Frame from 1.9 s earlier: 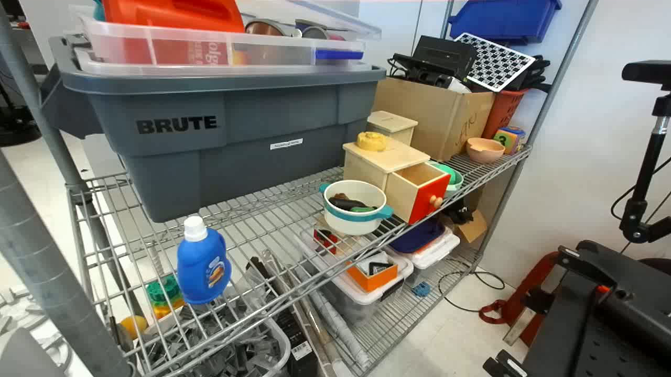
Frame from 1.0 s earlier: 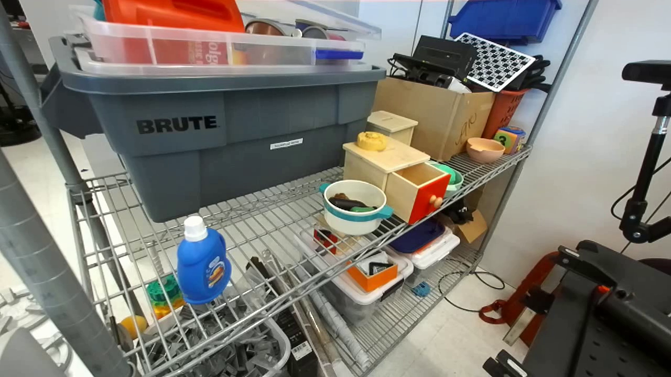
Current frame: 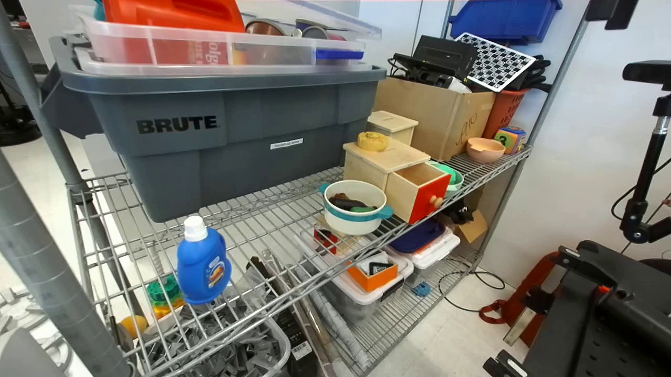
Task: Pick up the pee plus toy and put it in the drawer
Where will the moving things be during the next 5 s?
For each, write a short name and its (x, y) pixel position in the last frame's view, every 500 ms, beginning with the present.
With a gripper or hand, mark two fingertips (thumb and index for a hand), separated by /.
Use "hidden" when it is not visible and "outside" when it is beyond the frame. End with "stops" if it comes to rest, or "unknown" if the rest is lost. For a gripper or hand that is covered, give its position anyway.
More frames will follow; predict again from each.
human hand: outside (647, 214)/(651, 243) (645, 219)/(644, 249) (644, 223)/(637, 250) (643, 231)/(633, 255) (641, 240)/(634, 257) (640, 242)/(635, 257) (647, 244)/(642, 257) (663, 240)/(660, 250) outside outside
gripper: (613, 30)/(596, 23) (542, 49)/(518, 48) (498, 69)/(471, 68) (468, 76)/(440, 74) (445, 73)/(416, 72) (433, 90)/(406, 90) (425, 100)/(398, 101) (418, 111)/(392, 114) (415, 116)/(389, 121) (418, 103)/(392, 107) (443, 110)/(417, 116)

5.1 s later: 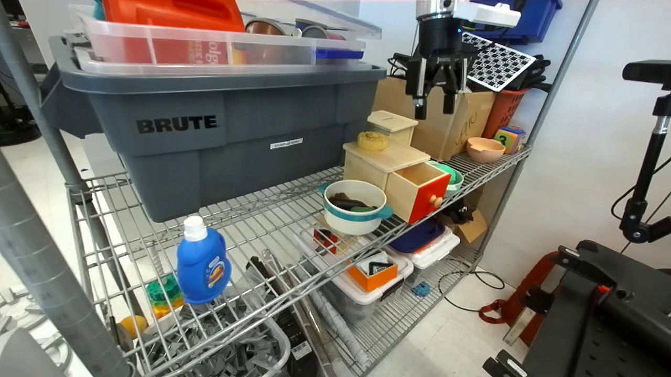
gripper: (449, 114)/(423, 120) (497, 129)/(473, 135) (491, 117)/(467, 123) (482, 107)/(458, 112) (482, 114)/(458, 119) (481, 126)/(458, 131) (473, 140)/(450, 147) (471, 152)/(449, 159) (466, 153)/(444, 161) (462, 154)/(439, 161) (459, 158)/(437, 166)

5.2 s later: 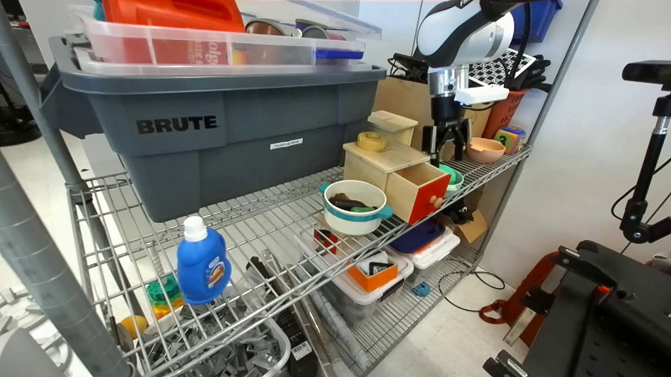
green plush pea toy: (442, 175) (442, 176) (442, 176) (440, 175) (437, 168) (446, 156) (447, 142) (445, 131) (425, 133) (425, 146) (426, 165)
gripper: (458, 160)/(436, 168) (453, 164)/(438, 169) (447, 169)/(445, 170) (443, 167)/(443, 167) (437, 154)/(437, 154) (452, 146)/(452, 146) (465, 133)/(465, 133) (451, 116)/(451, 116) (431, 120)/(430, 121) (430, 135)/(430, 135) (434, 140)/(426, 143)

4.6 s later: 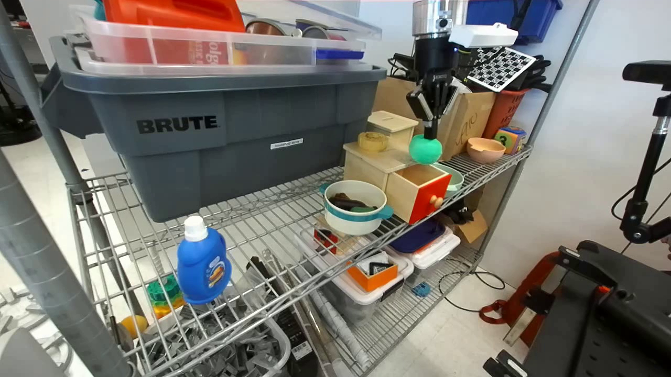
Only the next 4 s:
green plush pea toy: (426, 149) (426, 168) stops
gripper: (430, 137)/(430, 137) (435, 139)/(424, 143) (441, 131)/(417, 139) (444, 134)/(419, 144) (449, 143)/(424, 153) (443, 141)/(417, 151) (450, 137)/(425, 148) (496, 136)/(473, 149) (559, 135)/(544, 155)

